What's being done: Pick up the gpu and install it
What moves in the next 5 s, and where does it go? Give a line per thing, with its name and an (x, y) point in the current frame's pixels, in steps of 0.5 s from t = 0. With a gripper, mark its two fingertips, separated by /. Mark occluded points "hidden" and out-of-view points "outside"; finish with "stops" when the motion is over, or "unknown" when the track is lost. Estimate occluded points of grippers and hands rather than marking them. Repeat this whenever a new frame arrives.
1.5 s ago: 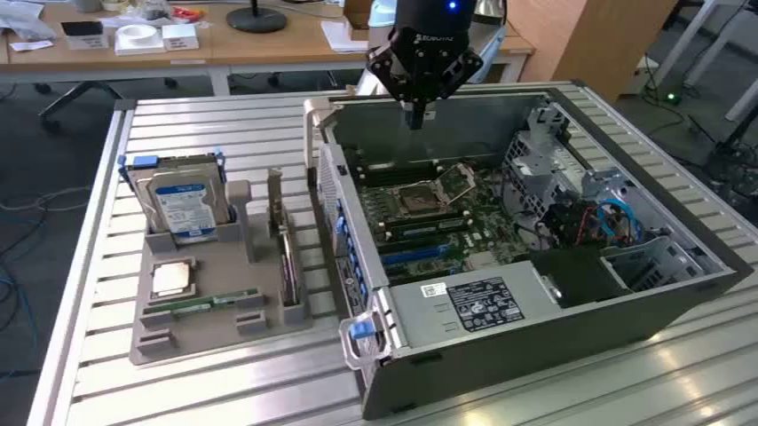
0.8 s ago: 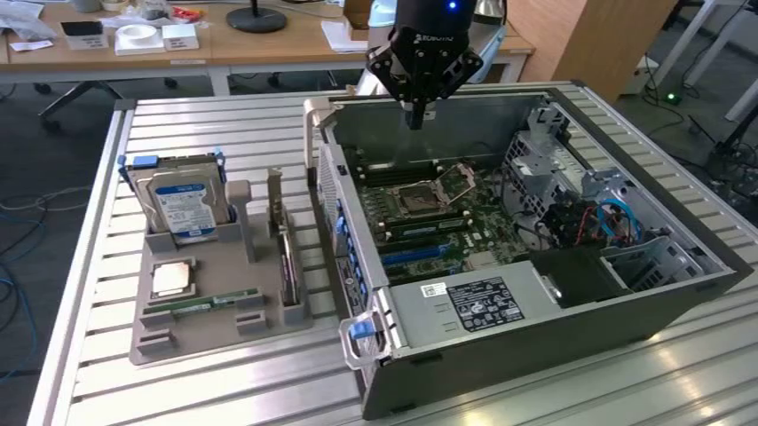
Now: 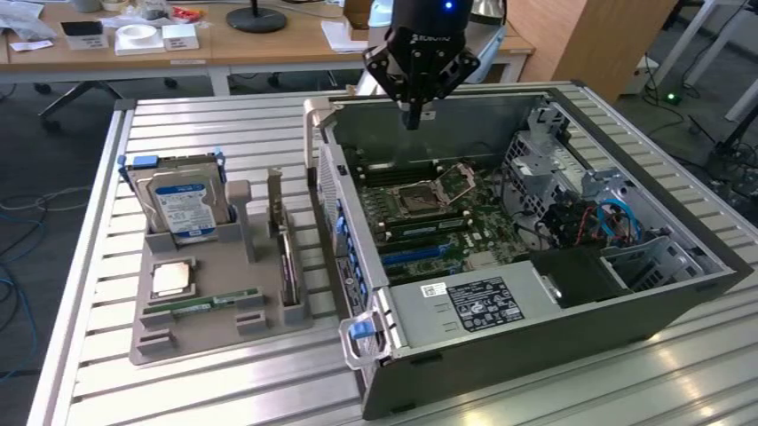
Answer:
gripper: (410, 127)/(409, 127) (405, 128)/(404, 128) (399, 128)/(398, 128) (391, 129)/(391, 129) (385, 130)/(385, 130) (379, 130)/(379, 130) (372, 131)/(372, 131) (364, 132)/(364, 132) (357, 132)/(357, 132) (350, 133)/(350, 133) (344, 134)/(344, 134)

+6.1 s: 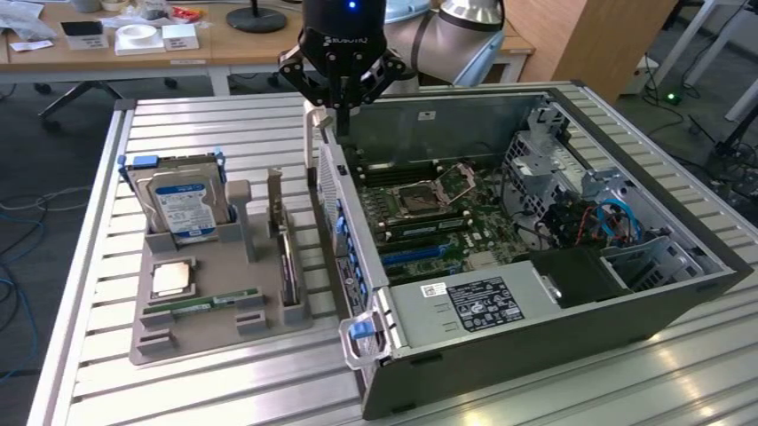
gripper: (341, 134)/(341, 134) (341, 134)/(341, 134) (337, 134)/(337, 134) (329, 135)/(329, 135) (321, 136)/(321, 136) (313, 137)/(313, 137) (305, 138)/(305, 138) (298, 139)/(297, 139) (291, 139)/(290, 139) (285, 140)/(284, 140) (285, 140)/(284, 140)

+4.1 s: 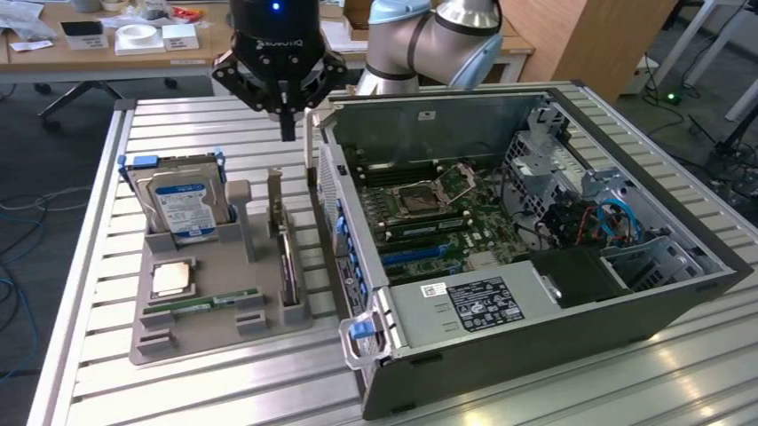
gripper: (289, 139)/(289, 139) (285, 140)/(284, 140) (284, 140)/(283, 140) (280, 140)/(279, 141) (279, 141)/(278, 141) (278, 144)/(278, 144) (277, 149)/(276, 149) (277, 153)/(276, 153) (277, 159)/(277, 159) (278, 164)/(277, 164) (278, 169)/(278, 169)

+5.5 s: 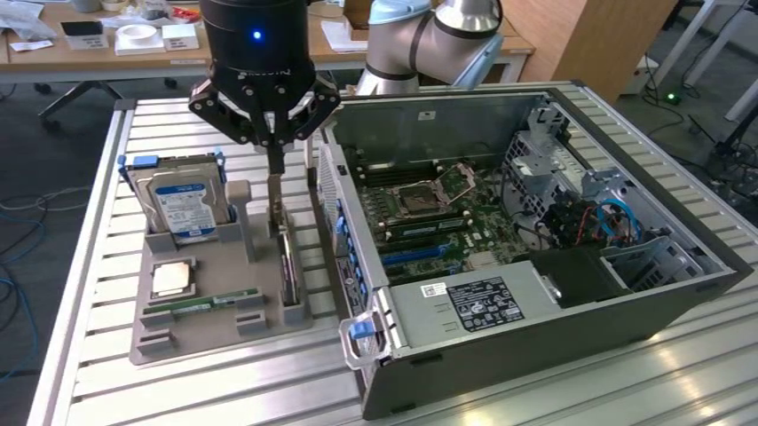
gripper: (279, 172)/(278, 172) (278, 172)/(278, 172) (278, 172)/(278, 172) (278, 172)/(278, 172) (283, 172)/(273, 172) (292, 171)/(264, 173) (294, 172)/(262, 175) (294, 178)/(263, 181) (294, 185)/(264, 187) (295, 190)/(265, 193) (295, 196)/(266, 199)

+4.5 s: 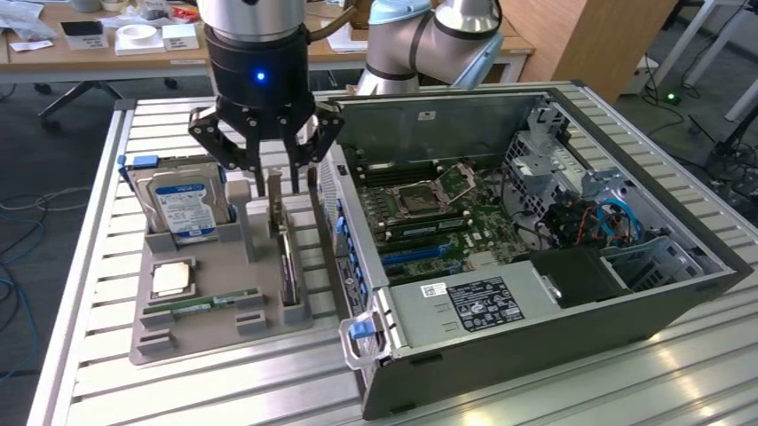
gripper: (295, 190)/(265, 193) (295, 196)/(266, 199) (296, 202)/(267, 204) (296, 207)/(267, 210) (296, 212)/(268, 215) (296, 218)/(268, 220) (296, 223)/(269, 226) (296, 228)/(269, 231) (296, 232)/(269, 235) stops

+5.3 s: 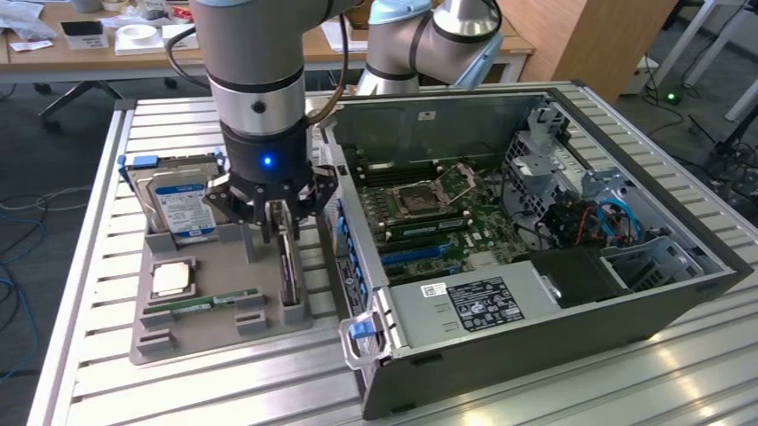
gripper: (296, 236)/(270, 239) (297, 240)/(270, 243) (297, 243)/(271, 246) (297, 245)/(272, 248) (298, 245)/(272, 248) (298, 247)/(273, 250) (298, 250)/(273, 254) stops

